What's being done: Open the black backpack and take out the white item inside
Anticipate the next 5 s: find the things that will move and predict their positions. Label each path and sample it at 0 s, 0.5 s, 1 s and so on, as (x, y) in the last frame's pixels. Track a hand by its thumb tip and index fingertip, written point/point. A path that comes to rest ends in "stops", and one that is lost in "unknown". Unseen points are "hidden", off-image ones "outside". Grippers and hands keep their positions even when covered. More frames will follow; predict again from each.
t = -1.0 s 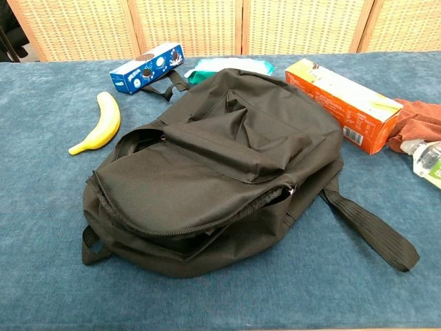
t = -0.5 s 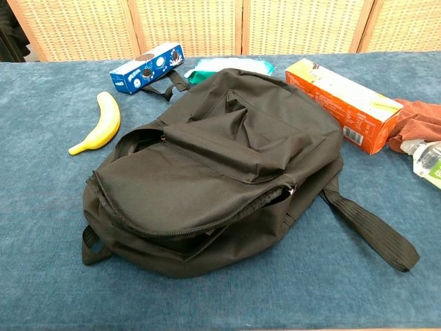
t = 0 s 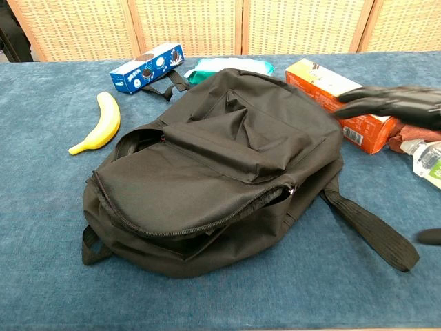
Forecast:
black backpack: (212, 172) (212, 172) (212, 172) (212, 172) (208, 167) (205, 159) (205, 151) (205, 152) (204, 143) (202, 141) (201, 138)
white book with yellow spine: hidden hidden hidden (227, 181) (226, 178) (224, 176) (223, 172) (223, 172) (222, 170) (224, 171) (230, 165)
left robot hand: outside outside outside outside (0, 197)/(12, 85) (8, 208)/(53, 102) (89, 217)/(142, 121) (149, 211)/(198, 130) (167, 226)/(219, 152) (193, 225)/(228, 150) (201, 211)/(234, 144)
right robot hand: (417, 237)/(332, 114) (275, 256)/(186, 161) (219, 254)/(149, 191) (176, 190)/(171, 173) (167, 127)/(174, 114) (175, 89)/(183, 74) (173, 68)/(182, 52) (177, 70)/(185, 54) (179, 52)/(187, 34) (174, 48)/(183, 30) (171, 45)/(180, 27)

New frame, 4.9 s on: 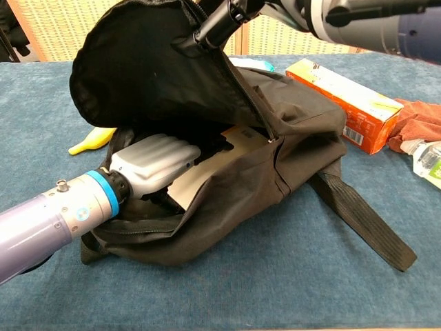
black backpack: (201, 139) (201, 138) (201, 137) (201, 136) (205, 138) (210, 149) (212, 160) (212, 162) (212, 165) (212, 168) (212, 172)
white book with yellow spine: (229, 166) (236, 159) (243, 154) (245, 153) (223, 146) (180, 135) (110, 84) (29, 72) (34, 107) (47, 132) (55, 139)
yellow banana: (103, 127) (103, 127) (103, 127) (103, 127) hidden (103, 127) (103, 127) (103, 127) (103, 127) (111, 125) (117, 124)
left robot hand: (200, 215)/(233, 147) (208, 196)/(237, 134) (214, 190)/(238, 137) (216, 175)/(237, 147) (195, 144)/(208, 127) (140, 106)/(158, 87) (63, 32)/(83, 12) outside (22, 85)/(45, 61) (9, 88)/(30, 49) outside
right robot hand: (172, 45)/(181, 27) (168, 44)/(178, 26) (170, 40)/(179, 22) (173, 37)/(183, 20) (191, 37)/(200, 20) (220, 54)/(227, 37) (240, 81)/(247, 65) (253, 89)/(260, 72) (254, 95)/(260, 77) (255, 125)/(246, 71) (334, 142)/(281, 73)

